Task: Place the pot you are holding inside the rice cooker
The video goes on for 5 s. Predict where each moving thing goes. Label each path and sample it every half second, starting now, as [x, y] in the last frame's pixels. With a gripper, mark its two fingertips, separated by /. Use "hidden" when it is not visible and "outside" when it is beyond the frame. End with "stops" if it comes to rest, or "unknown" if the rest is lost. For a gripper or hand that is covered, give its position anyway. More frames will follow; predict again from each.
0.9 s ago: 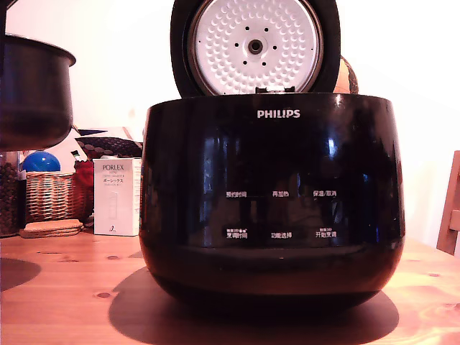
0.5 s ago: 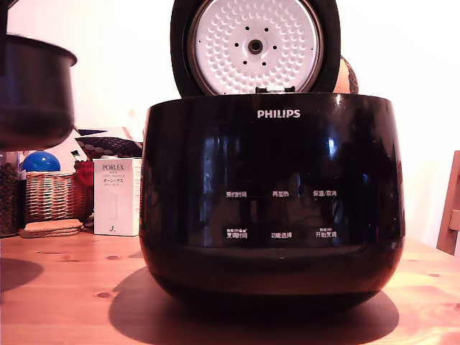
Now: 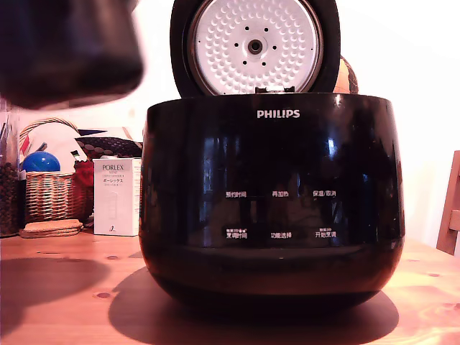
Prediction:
black inner pot: [63, 42] [124, 19] [178, 0] [229, 14] [257, 36] [261, 56] [259, 74] [259, 84] [259, 90] [260, 97] [262, 107]
black robot gripper: [47, 18]/[43, 13] [107, 8]/[102, 6] [160, 0]/[155, 0] [216, 0]/[210, 0] [256, 13]/[250, 10] [262, 36]/[257, 33] [266, 61]/[261, 57] [280, 71]/[274, 67] [300, 72]/[292, 68] [312, 78]/[303, 75] [314, 93]/[305, 89]

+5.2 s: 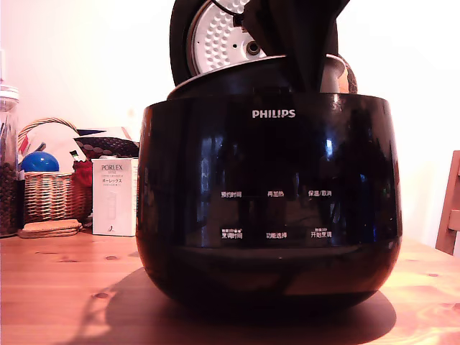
black inner pot: [262, 111] [262, 111] [263, 116] [263, 118] [264, 123] [266, 133] [267, 140] stops
black robot gripper: [315, 99]/[306, 95] [316, 100]/[306, 96] [321, 102]/[310, 99] [328, 97]/[309, 97] [330, 93]/[304, 95] [325, 94]/[299, 97] [320, 91]/[292, 96] [329, 80]/[294, 91] [347, 72]/[305, 88] outside outside

